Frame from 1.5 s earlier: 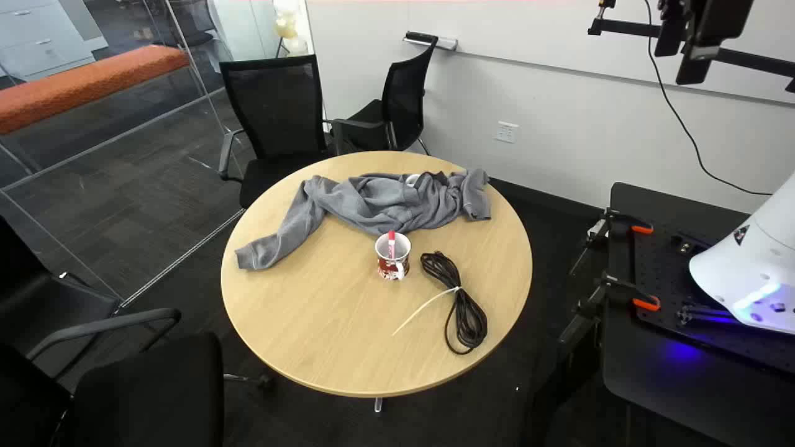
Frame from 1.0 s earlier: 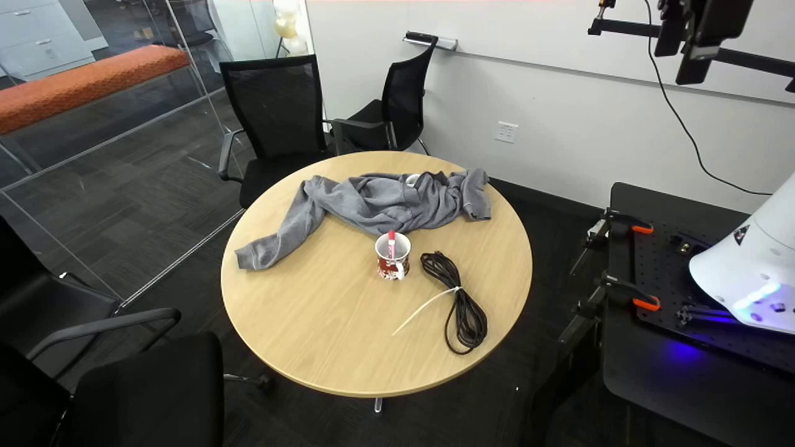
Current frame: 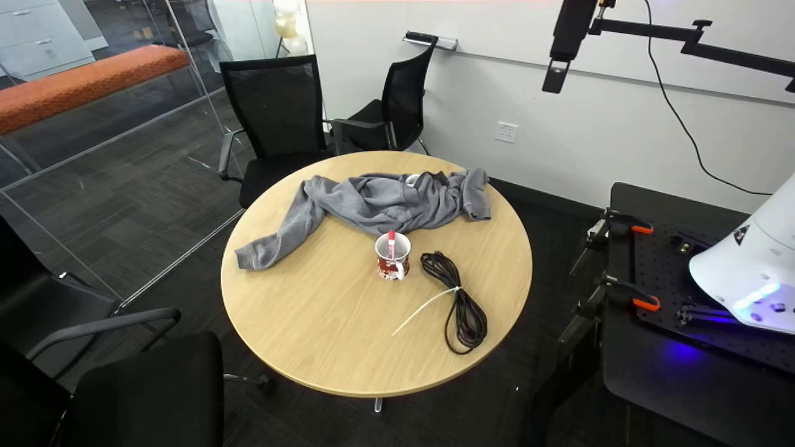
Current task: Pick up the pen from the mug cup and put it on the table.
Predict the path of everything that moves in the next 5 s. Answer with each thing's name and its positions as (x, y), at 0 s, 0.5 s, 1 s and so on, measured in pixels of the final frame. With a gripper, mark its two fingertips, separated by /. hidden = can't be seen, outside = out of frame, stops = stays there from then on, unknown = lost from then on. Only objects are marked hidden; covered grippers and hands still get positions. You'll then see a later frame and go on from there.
gripper: (553, 72)/(548, 90) (497, 107)/(479, 123) (455, 137)/(424, 149) (437, 162)/(401, 173) (419, 184)/(384, 193) (421, 207)/(386, 214) (423, 222)/(388, 227) (422, 223)/(387, 228) (421, 231)/(387, 237) (419, 235)/(387, 241) (409, 237)/(392, 240)

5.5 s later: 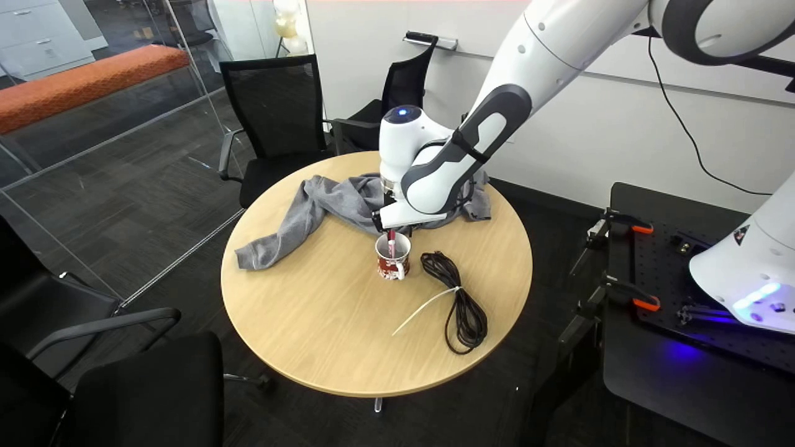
red and white marker pen: (391, 248) (391, 248) (391, 248) (390, 247) (387, 246) (384, 245) (391, 240) (405, 230) (426, 217) (442, 211) (445, 209)
gripper: (408, 233)/(389, 237) (403, 236)/(387, 239) (398, 235)/(382, 238) (394, 234)/(382, 236) (389, 233)/(383, 234) (385, 233)/(378, 233) (394, 223)/(387, 224) (410, 210)/(403, 209) (429, 196)/(422, 196) (443, 188)/(437, 190) (443, 189)/(436, 191)

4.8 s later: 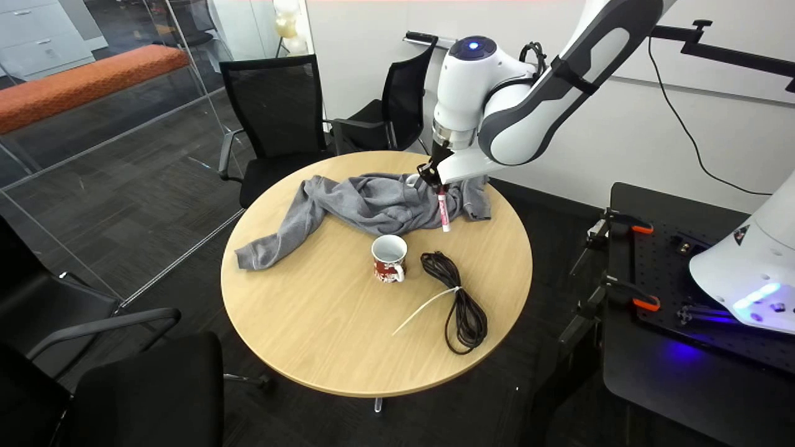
red and white marker pen: (443, 210) (447, 209) (460, 208) (468, 209) (471, 216) (469, 225) (467, 235) (465, 238) (462, 240) (458, 245) (457, 246)
gripper: (443, 188)/(437, 190) (443, 189)/(437, 192) (452, 189)/(448, 193) (458, 194)/(455, 200) (458, 200)/(456, 205) (457, 212)/(455, 217) (453, 221)/(452, 226) (451, 227)/(450, 232) (449, 229)/(447, 234) (447, 227)/(443, 239) (445, 218)/(438, 240)

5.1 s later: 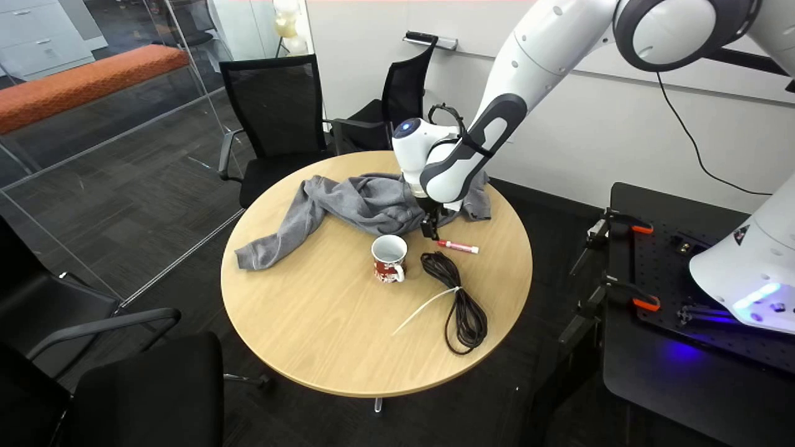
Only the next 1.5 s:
gripper: (444, 215)/(436, 238) (450, 203)/(440, 226) (466, 186)/(455, 211) (483, 174)/(472, 201)

